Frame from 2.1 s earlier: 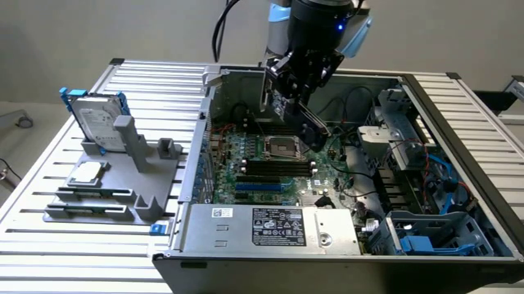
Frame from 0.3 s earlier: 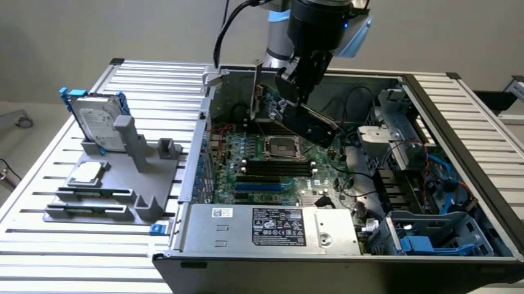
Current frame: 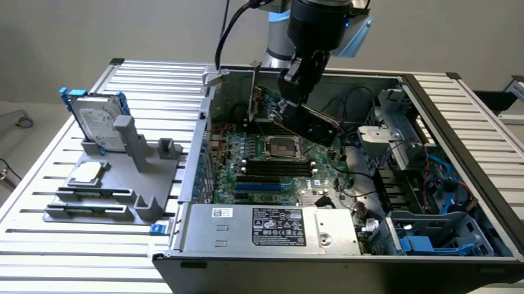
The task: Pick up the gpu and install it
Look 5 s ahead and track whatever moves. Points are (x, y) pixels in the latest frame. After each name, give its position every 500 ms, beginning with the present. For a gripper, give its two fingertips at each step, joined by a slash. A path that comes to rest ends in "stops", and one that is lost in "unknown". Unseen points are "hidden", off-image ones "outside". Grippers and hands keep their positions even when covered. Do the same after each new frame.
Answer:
graphics card with black cooler: (295, 117) (294, 117) (294, 117) (293, 118) (291, 119) (290, 122) (288, 124) (287, 127) (286, 129) (285, 132) (283, 135)
gripper: (296, 109)/(292, 113) (296, 109)/(293, 114) (296, 109)/(293, 115) (295, 110)/(293, 115) (293, 110)/(291, 116) (291, 113)/(290, 119) (291, 116)/(289, 122) (290, 119)/(289, 125) (289, 121)/(288, 128) (287, 124)/(287, 130) (286, 127)/(286, 134)

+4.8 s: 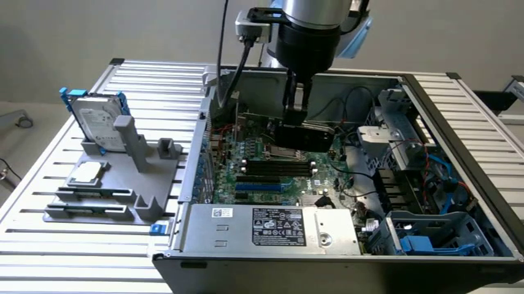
graphics card with black cooler: (284, 133) (282, 137) (279, 140) (273, 142) (270, 145) (269, 147) (268, 149) (266, 152) (264, 156) (261, 160) (260, 162)
gripper: (287, 126)/(286, 132) (285, 129)/(285, 136) (281, 133)/(281, 140) (275, 136)/(275, 143) (271, 139)/(272, 146) (271, 142)/(272, 149) (271, 143)/(271, 151) (269, 146)/(269, 153) (267, 150)/(267, 157) (265, 154)/(265, 161) (263, 157)/(263, 164)

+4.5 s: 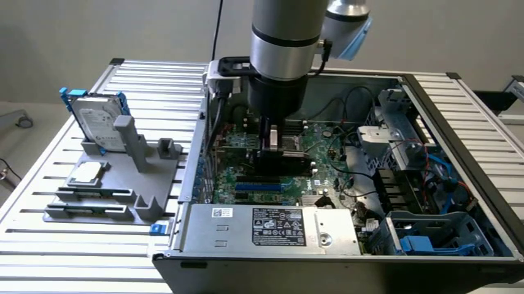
graphics card with black cooler: (261, 160) (260, 162) (258, 165) (257, 167) (255, 169) (255, 170) stops
gripper: (265, 154)/(265, 161) (263, 157)/(263, 164) (261, 159)/(262, 167) (261, 161)/(261, 168) (260, 162)/(260, 169) (260, 164)/(260, 171) (259, 166)/(259, 173) stops

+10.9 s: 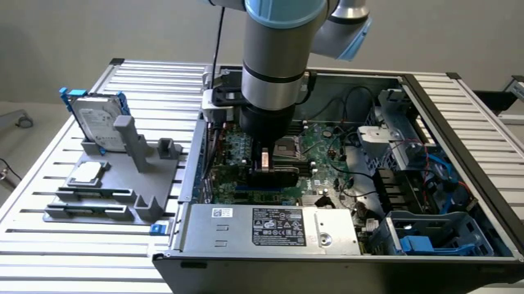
gripper: (257, 171)/(257, 178) (257, 171)/(257, 178) (256, 170)/(256, 178) (256, 170)/(256, 178) (256, 170)/(256, 178) (256, 167)/(256, 180) (255, 160)/(256, 181) (255, 152)/(256, 176) (256, 145)/(256, 168) (256, 149)/(256, 162) (256, 154)/(256, 160)

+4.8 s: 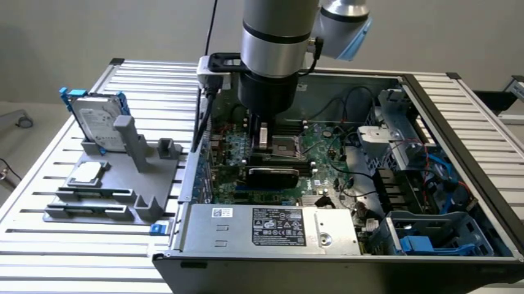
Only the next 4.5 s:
gripper: (256, 152)/(256, 160) (256, 158)/(256, 159) (255, 162)/(256, 162) (255, 163)/(255, 164) stops

